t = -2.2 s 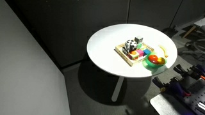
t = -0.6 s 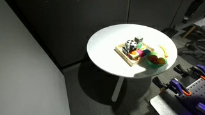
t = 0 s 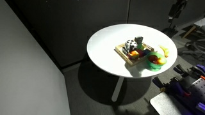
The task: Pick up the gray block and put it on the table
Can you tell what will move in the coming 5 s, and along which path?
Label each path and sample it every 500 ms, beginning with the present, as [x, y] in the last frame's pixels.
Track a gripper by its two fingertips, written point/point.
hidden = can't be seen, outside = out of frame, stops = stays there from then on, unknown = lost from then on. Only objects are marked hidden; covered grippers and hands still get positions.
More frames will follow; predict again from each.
gripper: [177, 18]/[170, 23] [175, 18]/[168, 22] [171, 18]/[165, 23] [162, 20]/[155, 23] [155, 24]/[149, 28] [150, 29]/[144, 33] [148, 33]/[141, 36] [146, 36]/[139, 39] [144, 37]/[137, 40] [141, 37]/[137, 39] [142, 36]/[138, 38]

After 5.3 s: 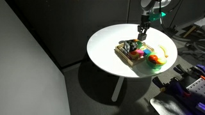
gray block: [142, 37] [150, 34] [157, 33] [158, 35] [159, 38] [158, 41] [156, 44] stops
gripper: [145, 34]/[141, 36] [153, 31]/[148, 32] [160, 31]/[155, 32] [161, 33]/[156, 34] [162, 36]/[157, 38] [162, 39]/[157, 40] [163, 38]/[156, 40] [162, 35]/[154, 38] [160, 33]/[152, 35] [162, 31]/[154, 33] [162, 28]/[154, 31]

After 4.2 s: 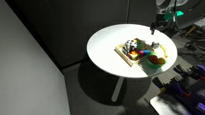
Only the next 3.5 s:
gripper: [161, 32]/[153, 34] [162, 30]/[154, 32] [162, 27]/[153, 30] [162, 23]/[152, 26] [160, 20]/[151, 24] [160, 19]/[151, 22] [162, 19]/[152, 22] unknown

